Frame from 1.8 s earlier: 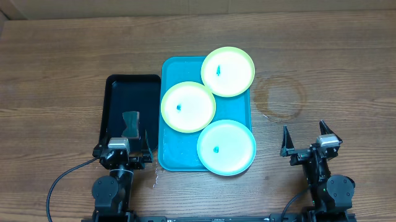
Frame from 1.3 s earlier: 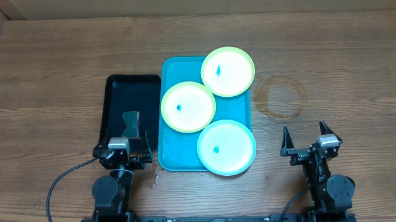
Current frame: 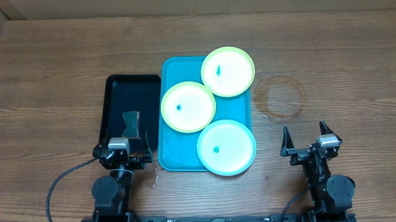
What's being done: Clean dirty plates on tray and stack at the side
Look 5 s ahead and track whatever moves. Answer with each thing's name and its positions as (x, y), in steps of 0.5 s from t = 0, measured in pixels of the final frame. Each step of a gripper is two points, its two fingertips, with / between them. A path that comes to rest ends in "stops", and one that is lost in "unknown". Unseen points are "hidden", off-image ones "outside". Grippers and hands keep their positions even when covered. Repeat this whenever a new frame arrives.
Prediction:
robot's left gripper: (111, 131)/(144, 131) (111, 131)/(144, 131) (111, 131)/(144, 131) (111, 131)/(144, 131) (111, 131)/(144, 131) (111, 131)/(144, 131) (111, 131)/(144, 131) (111, 131)/(144, 131) (111, 131)/(144, 131) (100, 121)/(139, 124) (112, 109)/(149, 111)
robot's right gripper: (285, 127)/(319, 122) (285, 127)/(319, 122) (285, 127)/(319, 122) (285, 127)/(319, 122) (285, 127)/(319, 122) (285, 127)/(319, 122) (285, 127)/(319, 122) (285, 126)/(318, 123) (284, 127)/(316, 123) (297, 123)/(335, 117) (278, 105)/(310, 99)

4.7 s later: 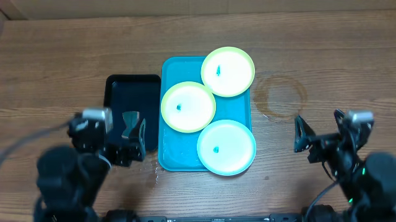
robot's left gripper: (104, 115)/(143, 119) (123, 108)/(152, 108) (141, 108)/(141, 108) (129, 107)/(142, 106) (123, 106)/(142, 104) (126, 106)/(143, 104) stops
robot's right gripper: (295, 117)/(332, 111) (261, 103)/(286, 99) (243, 103)/(247, 104) (219, 101)/(245, 105) (225, 99)/(245, 103) (220, 102)/(240, 104) (210, 107)/(224, 107) (215, 105)/(221, 106) (213, 106)/(219, 106) stops

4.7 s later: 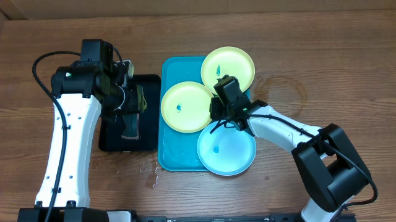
robot's left gripper: (127, 108)/(145, 105) (126, 108)/(144, 105) (125, 108)/(144, 105) (125, 108)/(144, 105) (126, 120)/(146, 116) (125, 114)/(141, 111) (120, 110)/(138, 107) (125, 121)/(136, 119) (125, 123)/(137, 121) (128, 125)/(137, 123) (129, 128)/(138, 126)

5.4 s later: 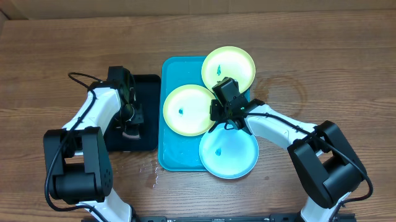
dark green sponge: (131, 125) (130, 102) (132, 110) (133, 113) (135, 112) (133, 103) (130, 94) (133, 95) (133, 95) (132, 91) (136, 87)
robot's left gripper: (133, 126)/(133, 126) (130, 102)/(130, 102) (128, 111)/(136, 110) (129, 114)/(137, 113) (136, 114)/(136, 114) (129, 92)/(129, 92) (129, 95)/(129, 95) (134, 95)/(134, 95) (132, 96)/(132, 96) (129, 90)/(129, 90) (133, 86)/(133, 86)

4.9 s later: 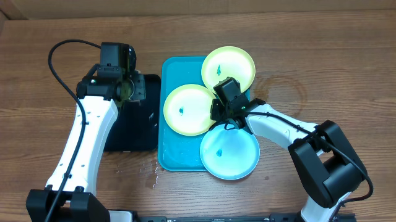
dark green sponge: (132, 87) (153, 89) (174, 91) (182, 97) (182, 98) (182, 99) (181, 99) (178, 101) (178, 106) (181, 104) (184, 96)
robot's left gripper: (132, 87)/(132, 87) (159, 80)/(159, 80) (181, 91)/(181, 91) (181, 96)/(181, 96) (181, 98)/(181, 98) (181, 97)/(182, 97) (182, 107)/(182, 107) (179, 98)/(179, 98) (177, 107)/(177, 107) (189, 112)/(189, 112) (184, 96)/(184, 96)

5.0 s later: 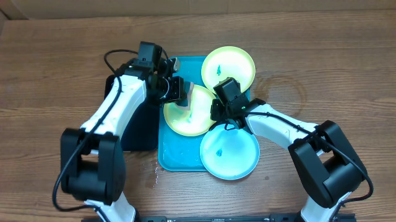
dark green sponge: (184, 96) (176, 108) (194, 111) (185, 99) (176, 108) (193, 114) (192, 93) (181, 103) (189, 110) (185, 109) (179, 107)
robot's left gripper: (184, 96)/(184, 96) (176, 109)/(176, 109) (196, 112)/(196, 112) (186, 97)/(186, 97) (176, 110)/(177, 110) (194, 115)/(194, 115) (190, 93)/(190, 93) (181, 106)/(181, 106) (189, 111)/(189, 111) (185, 103)/(185, 103) (184, 110)/(184, 110)

